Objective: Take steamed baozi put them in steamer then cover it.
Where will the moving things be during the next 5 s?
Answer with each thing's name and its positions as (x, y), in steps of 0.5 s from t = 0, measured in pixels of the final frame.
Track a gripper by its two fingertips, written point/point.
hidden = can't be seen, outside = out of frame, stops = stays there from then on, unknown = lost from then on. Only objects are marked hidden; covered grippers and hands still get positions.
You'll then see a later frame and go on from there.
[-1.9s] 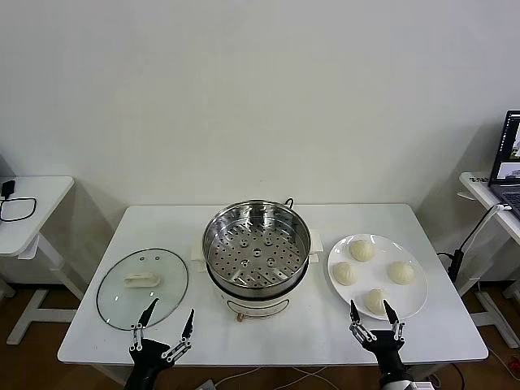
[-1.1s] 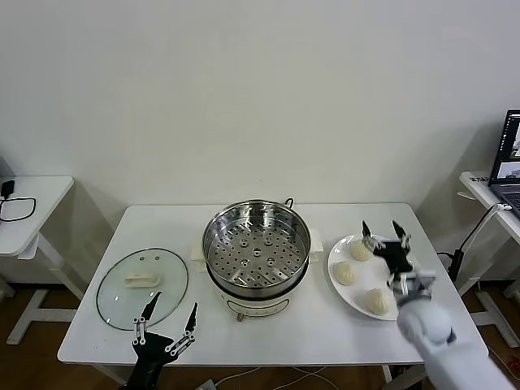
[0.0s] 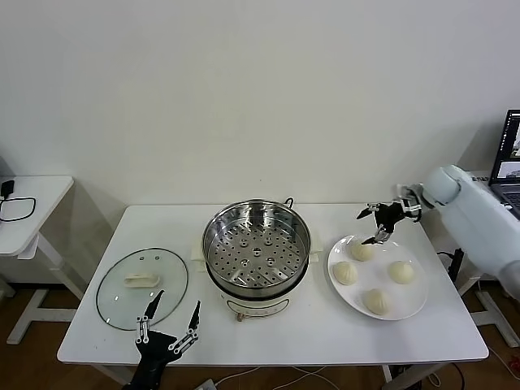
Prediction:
white baozi: (362, 249) (362, 249) (361, 250) (357, 245) (342, 216) (303, 193) (269, 214) (257, 230) stops
robot's left gripper: (161, 291)/(199, 301) (160, 291)/(198, 301) (159, 292)/(197, 302) (156, 290)/(195, 300) (158, 287)/(197, 297) (156, 287)/(196, 297) (154, 287)/(194, 296) (151, 286)/(191, 295) (150, 285)/(190, 294) (156, 284)/(195, 293) (157, 284)/(196, 294)
robot's right gripper: (362, 224)/(369, 249) (362, 232)/(372, 256) (361, 237)/(371, 260) (361, 240)/(368, 258) (340, 205)/(353, 223) (283, 193)/(304, 205) (255, 218)/(278, 223) (246, 229)/(271, 233) (255, 212)/(284, 221) (330, 206)/(349, 230) (353, 244)/(365, 270)

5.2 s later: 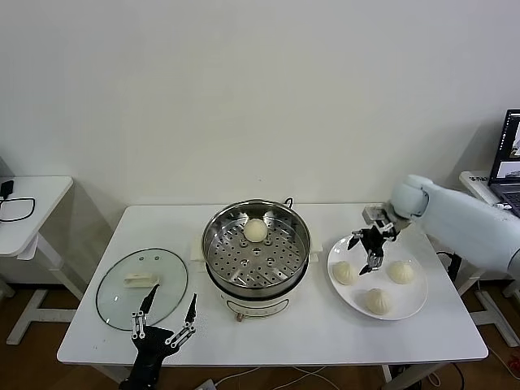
white baozi: (345, 273) (345, 273) (348, 265) (322, 238) (278, 222) (246, 245) (236, 256) stops
robot's right gripper: (350, 253)/(361, 279) (344, 260)/(354, 285) (348, 254)/(356, 274) (323, 207)/(335, 226) (267, 217)/(280, 236) (238, 240)/(250, 259) (228, 245)/(242, 270) (254, 214)/(270, 241) (347, 214)/(363, 241) (373, 262)/(390, 288) (372, 283)/(389, 310)

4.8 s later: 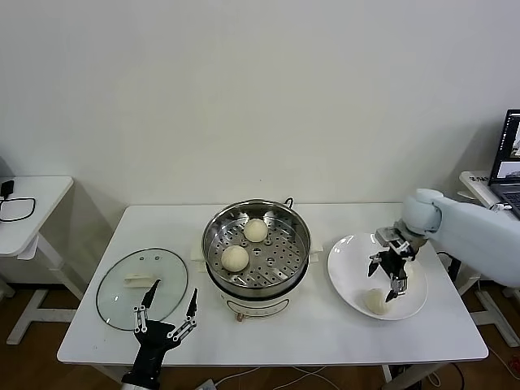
white baozi: (378, 301) (378, 301) (371, 278) (344, 238) (299, 238) (274, 253) (275, 264) (274, 267) stops
robot's right gripper: (372, 278)/(389, 304) (375, 289)/(390, 313) (375, 284)/(387, 303) (333, 220)/(351, 237) (273, 229)/(298, 236) (265, 256)/(289, 254) (265, 268)/(288, 263) (260, 273)/(291, 265) (262, 248)/(294, 245) (319, 200)/(344, 221) (382, 225)/(397, 251)

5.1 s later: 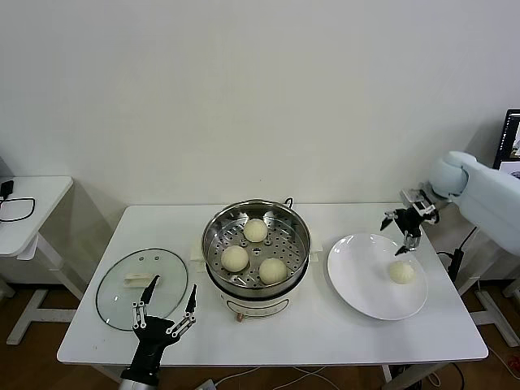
white baozi: (401, 272) (401, 272) (401, 272) (401, 271) (388, 243) (323, 216) (288, 230) (286, 236) (287, 240) stops
robot's left gripper: (156, 275)/(195, 284) (154, 276)/(194, 285) (153, 276)/(192, 285) (151, 275)/(190, 283) (151, 271)/(191, 279) (151, 268)/(191, 276) (149, 267)/(189, 275) (146, 269)/(187, 277) (145, 269)/(186, 277) (143, 267)/(184, 275) (140, 262)/(180, 270)
robot's right gripper: (387, 232)/(401, 258) (399, 252)/(411, 278) (399, 260)/(410, 285) (401, 262)/(410, 281) (384, 231)/(394, 250) (317, 209)/(328, 227) (287, 222)/(298, 240) (283, 228)/(294, 246) (284, 230)/(296, 249) (282, 227)/(297, 251) (251, 209)/(261, 238)

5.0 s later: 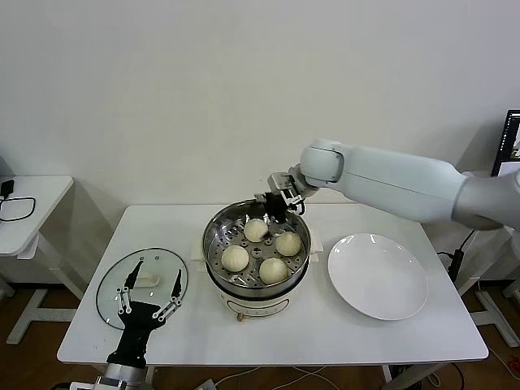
glass lid with white handle: (142, 289) (142, 289) (142, 289) (142, 289) (142, 289) (142, 289) (142, 288) (134, 281) (167, 266) (211, 250) (254, 233)
robot's left gripper: (140, 262)/(180, 270) (129, 251)/(166, 263) (127, 267)/(148, 285) (127, 271)/(138, 289) (130, 264)/(140, 281) (133, 255)/(141, 272) (136, 257)/(141, 267) (134, 258)/(135, 260) (110, 207)/(113, 209) (198, 187)/(200, 190) (247, 200)/(248, 203)
robot's right gripper: (251, 209)/(261, 238) (272, 130)/(255, 159) (351, 149)/(321, 162) (380, 193)/(349, 198) (382, 222)/(351, 225) (381, 234)/(351, 236) (381, 235)/(351, 238) (382, 235)/(351, 238) (381, 237)/(351, 240) (386, 244)/(355, 246) (388, 248)/(357, 249)

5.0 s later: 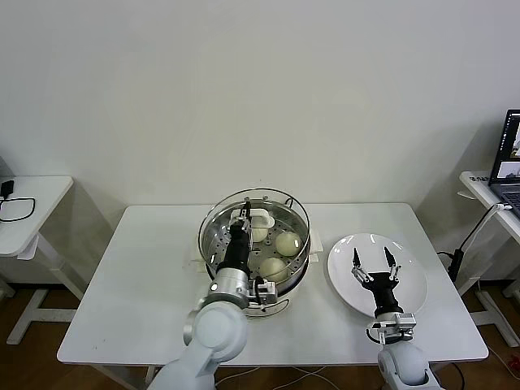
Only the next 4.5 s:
glass lid with white handle: (254, 233) (256, 240) stops
robot's left gripper: (247, 200)/(248, 203) (252, 205)/(253, 209) (256, 208)/(257, 211) (256, 210)/(256, 213) (254, 212)/(255, 216) (252, 207)/(253, 223) (242, 211)/(250, 236) (178, 207)/(209, 226) (162, 227)/(197, 238) (154, 240)/(189, 248)
robot's right gripper: (388, 248)/(357, 249) (386, 247)/(355, 248) (385, 245)/(355, 246) (384, 244)/(354, 246) (384, 244)/(353, 245) (383, 243)/(353, 245) (380, 239)/(350, 241) (382, 245)/(352, 247) (381, 252)/(351, 253) (381, 260)/(351, 261)

